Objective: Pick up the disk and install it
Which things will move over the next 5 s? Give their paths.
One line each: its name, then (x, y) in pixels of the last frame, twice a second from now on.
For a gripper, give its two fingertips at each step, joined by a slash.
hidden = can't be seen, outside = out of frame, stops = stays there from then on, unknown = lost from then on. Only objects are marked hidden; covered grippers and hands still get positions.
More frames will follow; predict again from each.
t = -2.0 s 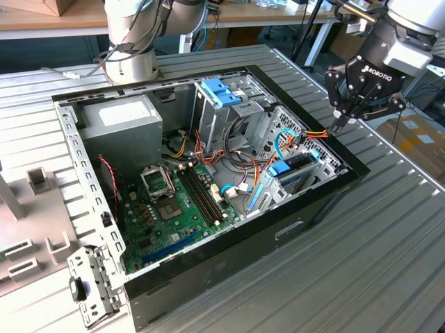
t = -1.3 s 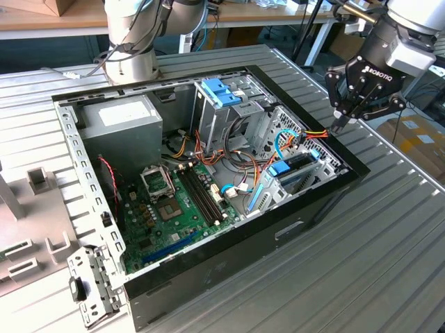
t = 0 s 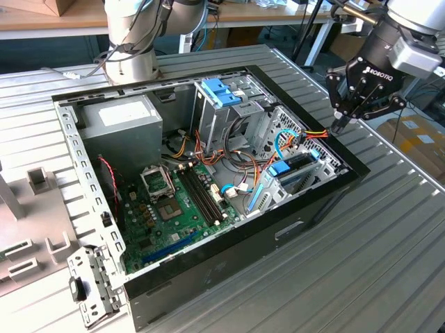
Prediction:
black Robotiq gripper: (332, 130)/(336, 133) (332, 130)/(336, 133) (332, 131)/(337, 133) (333, 131)/(337, 133) (333, 131)/(337, 133) (331, 131)/(341, 134) (327, 129)/(346, 135) stops

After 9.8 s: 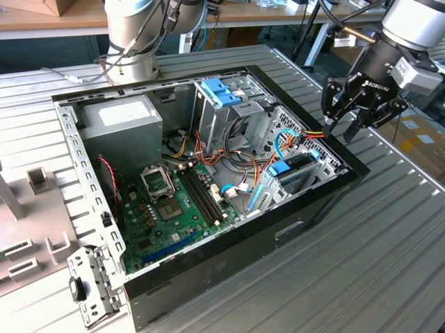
black Robotiq gripper: (325, 135)/(346, 142) (324, 133)/(345, 140) (323, 132)/(343, 139) (322, 132)/(343, 139) (323, 133)/(339, 139) (326, 137)/(332, 139) (325, 137)/(330, 139) (323, 137)/(328, 139) (322, 136)/(327, 139) stops

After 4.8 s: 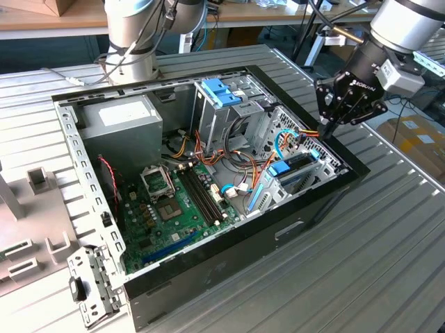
multicolored power cable with black connector: (304, 134) (304, 137) (304, 139) (304, 142) (303, 142) (302, 142) (300, 143) stops
black Robotiq gripper: (319, 136)/(324, 138) (319, 139)/(324, 141) (318, 142)/(323, 145) (318, 144)/(323, 147) (317, 145)/(322, 147) (317, 145)/(321, 147) (315, 146)/(320, 148) stops

